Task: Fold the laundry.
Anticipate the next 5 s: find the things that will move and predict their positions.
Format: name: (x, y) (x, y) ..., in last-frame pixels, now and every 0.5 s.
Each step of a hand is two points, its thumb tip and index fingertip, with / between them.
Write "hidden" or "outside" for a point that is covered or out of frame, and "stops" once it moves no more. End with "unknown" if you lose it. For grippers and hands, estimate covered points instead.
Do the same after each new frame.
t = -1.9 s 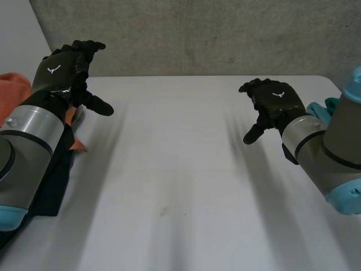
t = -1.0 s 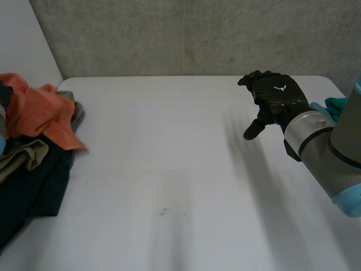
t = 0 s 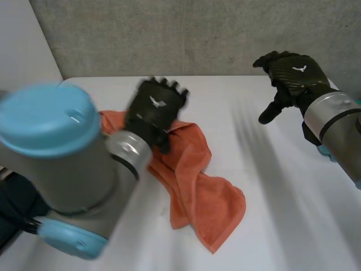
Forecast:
orange towel: (174, 164) (174, 164) (174, 164) (168, 163) (162, 162) (157, 161) (152, 154) (156, 123) (166, 75) (176, 27) (183, 87)
left robot hand: (166, 151)/(186, 92) (87, 134)/(101, 91) (136, 159)/(149, 128) (125, 138)/(134, 114) (114, 118)/(119, 100) (102, 97)/(104, 86) (94, 73)/(94, 64) (91, 85)/(92, 74) (92, 122)/(95, 105) (94, 160)/(99, 136) (94, 167)/(100, 142)
right robot hand: (261, 121)/(254, 65) (220, 199)/(199, 144) (203, 235)/(187, 179) (221, 214)/(211, 162) (240, 194)/(235, 146) (258, 173)/(259, 129) (245, 191)/(249, 166) outside outside outside outside

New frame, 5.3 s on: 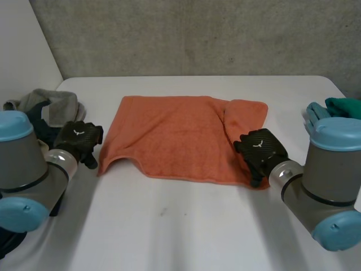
orange towel: (186, 140) (190, 140) (193, 139) (196, 137) (199, 136) (199, 136) (197, 135) (197, 134) (191, 147) (198, 146) (194, 94)
left robot hand: (94, 167)/(100, 142) (107, 163)/(113, 145) (112, 156)/(118, 142) (107, 145)/(112, 131) (102, 133)/(106, 120) (102, 136)/(106, 123) (102, 138)/(107, 124) (102, 139)/(107, 126) (80, 163)/(87, 150) (73, 155)/(81, 142) (76, 84)/(82, 70)
right robot hand: (254, 185)/(237, 149) (268, 182)/(255, 146) (277, 179)/(266, 142) (278, 172)/(267, 138) (279, 166)/(268, 135) (278, 169)/(262, 146) (275, 160)/(265, 145) (274, 151)/(265, 141) (318, 155)/(307, 142) (339, 152)/(324, 137) (316, 77)/(307, 63)

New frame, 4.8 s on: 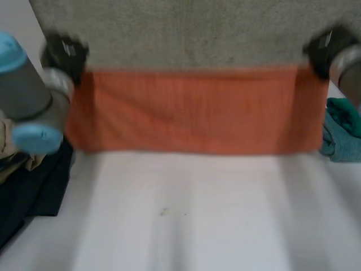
orange towel: (196, 111) (190, 68) (192, 155) (197, 160) (195, 143) (195, 146) (195, 149) (195, 149) (195, 149) (223, 145) (216, 151)
left robot hand: (76, 84)/(82, 71) (75, 85)/(81, 69) (81, 203)/(93, 189) (85, 151)/(92, 135) (109, 120)/(115, 109) (110, 140)/(116, 110) (111, 160)/(117, 111) (111, 160)/(118, 112) (112, 161)/(118, 113) (111, 160)/(117, 111) (123, 150)/(132, 97)
right robot hand: (320, 76)/(311, 64) (310, 77)/(302, 62) (320, 200)/(300, 185) (322, 161)/(305, 147) (290, 124)/(285, 112) (298, 148)/(291, 134) (305, 172)/(298, 155) (310, 177)/(300, 151) (307, 165)/(301, 152) (360, 108)/(358, 100) (304, 123)/(292, 99)

